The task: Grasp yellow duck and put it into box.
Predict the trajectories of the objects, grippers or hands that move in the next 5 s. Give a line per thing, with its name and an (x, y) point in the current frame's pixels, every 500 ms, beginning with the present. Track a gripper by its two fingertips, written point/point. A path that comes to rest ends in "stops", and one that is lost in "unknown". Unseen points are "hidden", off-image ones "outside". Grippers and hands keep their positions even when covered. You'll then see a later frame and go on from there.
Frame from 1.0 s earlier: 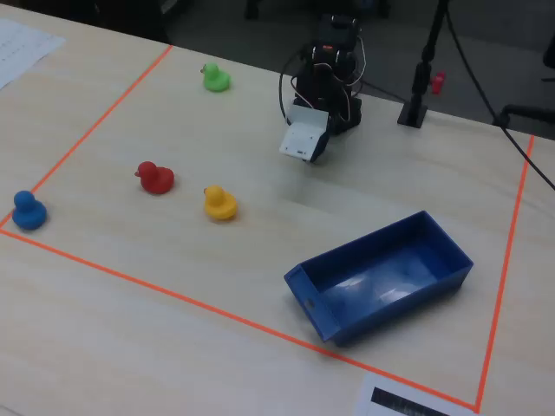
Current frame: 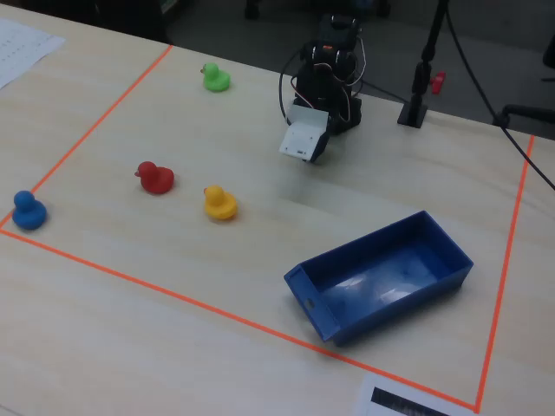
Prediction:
yellow duck: (220, 204) (220, 204) (220, 204) (220, 204) (220, 204) (220, 204) (220, 204) (216, 200) (213, 186) (334, 185) (399, 229)
black robot gripper: (304, 160)/(310, 162) (304, 160)/(310, 162) (304, 160)/(310, 162) (297, 163)/(304, 164) (269, 171)/(278, 175) (224, 184)/(239, 193) (199, 190)/(218, 204) (199, 192)/(213, 205) (201, 179)/(208, 190) (319, 186)/(335, 192) (386, 233)/(401, 236)

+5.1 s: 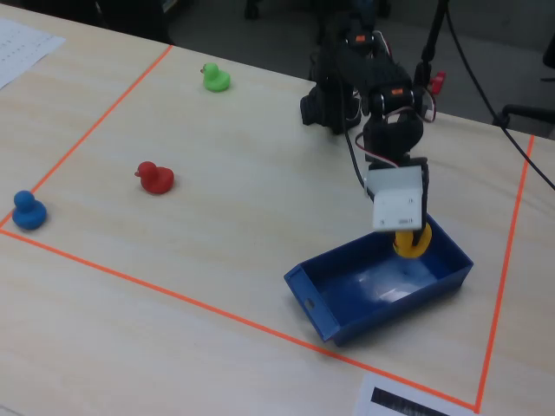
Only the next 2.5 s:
yellow duck: (412, 238) (382, 254) (358, 266) stops
black robot gripper: (400, 243)/(415, 245) (346, 224)/(361, 225) (302, 202)/(315, 202) (296, 169)/(303, 170) (305, 164)/(312, 165) (307, 161)/(313, 163)

